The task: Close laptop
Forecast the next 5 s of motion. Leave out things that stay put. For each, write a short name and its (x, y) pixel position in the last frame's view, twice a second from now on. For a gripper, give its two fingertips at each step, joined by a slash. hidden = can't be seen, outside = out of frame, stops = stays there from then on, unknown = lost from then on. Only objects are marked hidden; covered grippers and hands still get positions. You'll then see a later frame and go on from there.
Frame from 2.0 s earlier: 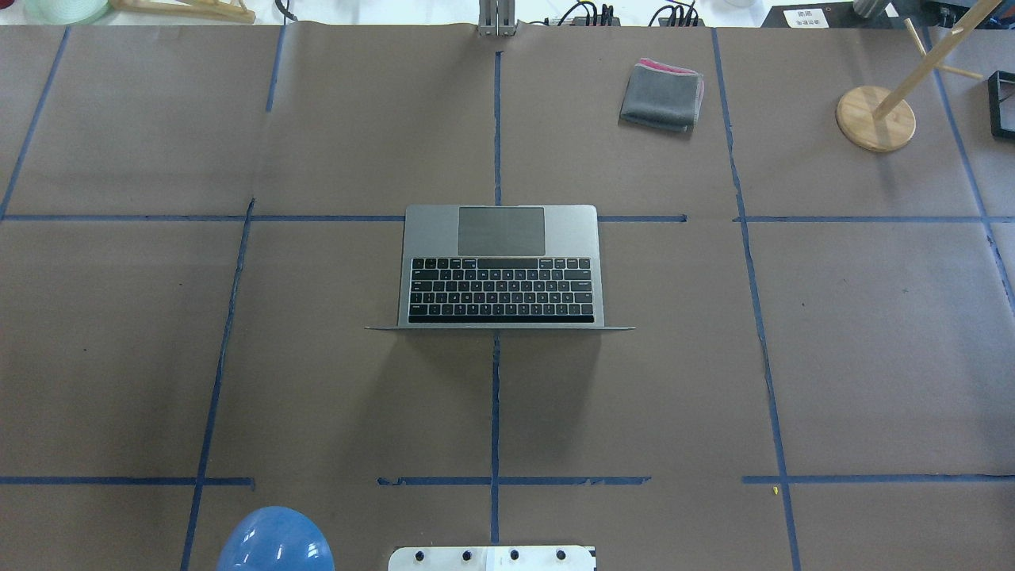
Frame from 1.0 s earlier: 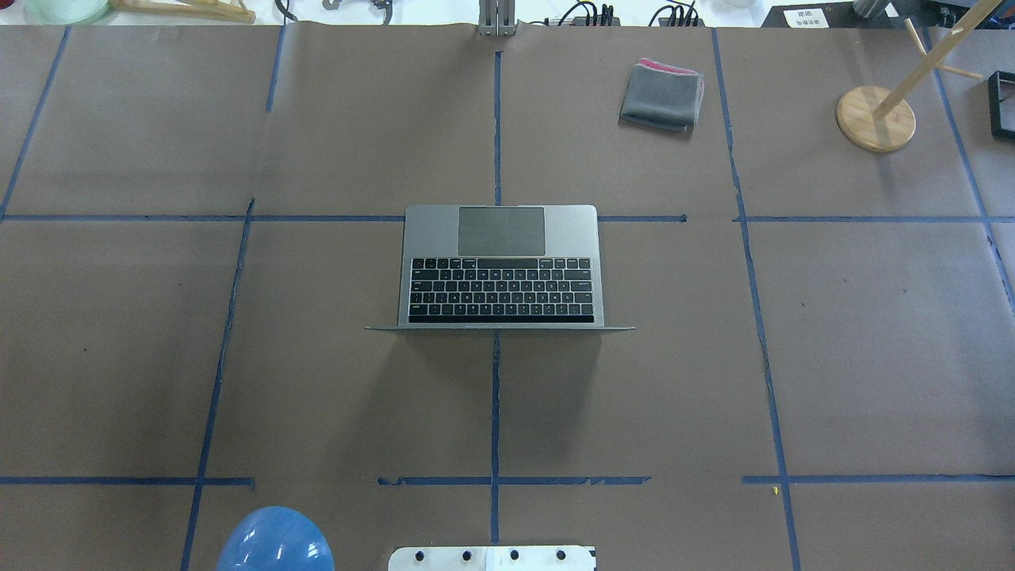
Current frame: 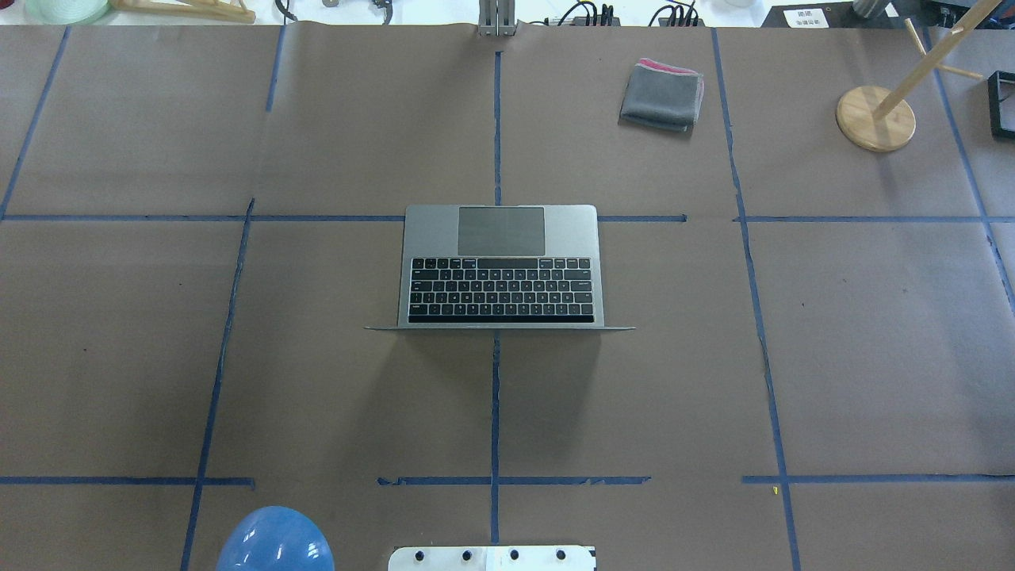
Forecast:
robot's left gripper: outside outside (11, 215)/(77, 206) (189, 244)/(209, 240) (297, 290)/(298, 290) (321, 313)/(321, 313) (358, 349)/(358, 349) (407, 392)/(407, 392) (431, 394)/(432, 394) (438, 378)/(439, 378) (435, 345)/(435, 345)
robot's right gripper: outside outside outside outside outside (872, 289)/(876, 290) (711, 348)/(711, 348) (622, 387)/(622, 387) (569, 399)/(569, 399) (557, 392)/(557, 392) (563, 365)/(563, 365)

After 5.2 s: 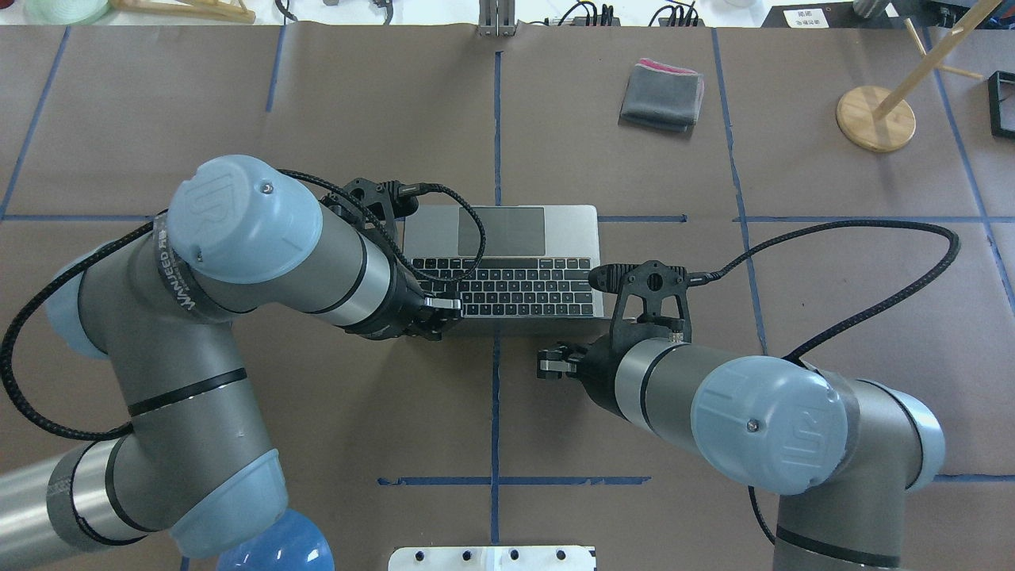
robot's left gripper: (436, 332)/(436, 332) (437, 287)/(438, 287) (436, 260)/(436, 260) (446, 248)/(447, 248) (449, 226)/(449, 226) (448, 215)/(449, 215) (451, 213)/(452, 213) (452, 214)/(452, 214) (449, 220)/(449, 220) (449, 218)/(451, 218) (397, 191)/(440, 181)
robot's right gripper: (561, 351)/(561, 351) (569, 312)/(569, 312) (567, 269)/(567, 269) (572, 229)/(572, 229) (571, 210)/(571, 210) (559, 200)/(559, 200) (551, 191)/(551, 191) (554, 179)/(554, 179) (558, 165)/(558, 165) (570, 161)/(570, 161) (633, 168)/(660, 174)

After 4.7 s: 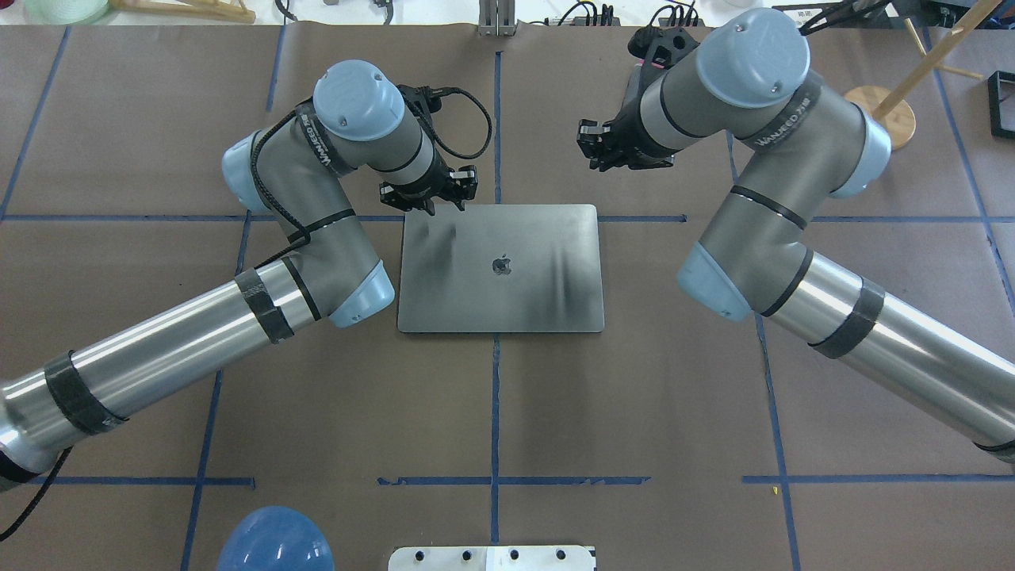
robot's left gripper: (436, 210)/(457, 206) (347, 172)/(402, 156) (208, 141)/(270, 135) (19, 145)/(87, 152) outside outside outside outside stops
robot's right gripper: (592, 164)/(598, 165) (683, 184)/(731, 190) (832, 234)/(894, 225) (995, 245)/outside outside outside outside outside outside outside outside

